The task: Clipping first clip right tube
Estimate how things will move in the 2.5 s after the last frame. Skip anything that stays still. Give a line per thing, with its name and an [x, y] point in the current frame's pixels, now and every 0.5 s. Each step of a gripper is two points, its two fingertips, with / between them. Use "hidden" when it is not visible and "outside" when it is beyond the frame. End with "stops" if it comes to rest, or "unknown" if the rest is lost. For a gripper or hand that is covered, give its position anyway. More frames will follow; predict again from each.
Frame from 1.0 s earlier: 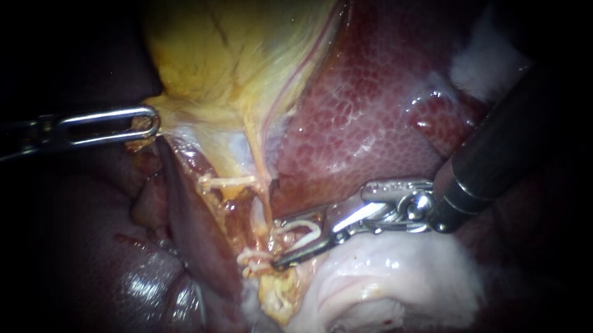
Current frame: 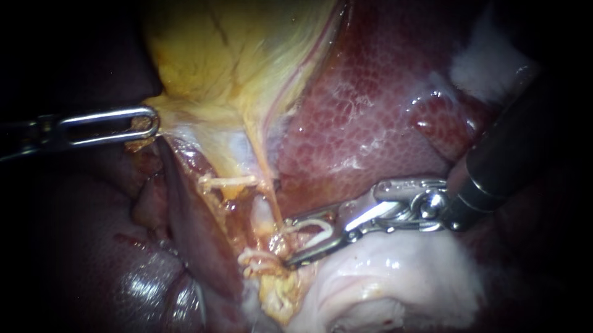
white surgical clip: [309, 237] [303, 232] [296, 228] [292, 233] [292, 244] [291, 253]
thin orange tube (cystic artery): [272, 198] [274, 198] [275, 198] [276, 201] [276, 207] [275, 211]
right gripper: [286, 222]/[286, 264] [280, 219]/[280, 259] [274, 215]/[273, 254] [272, 221]/[270, 256] [273, 233]/[268, 263] [273, 243]/[267, 268]

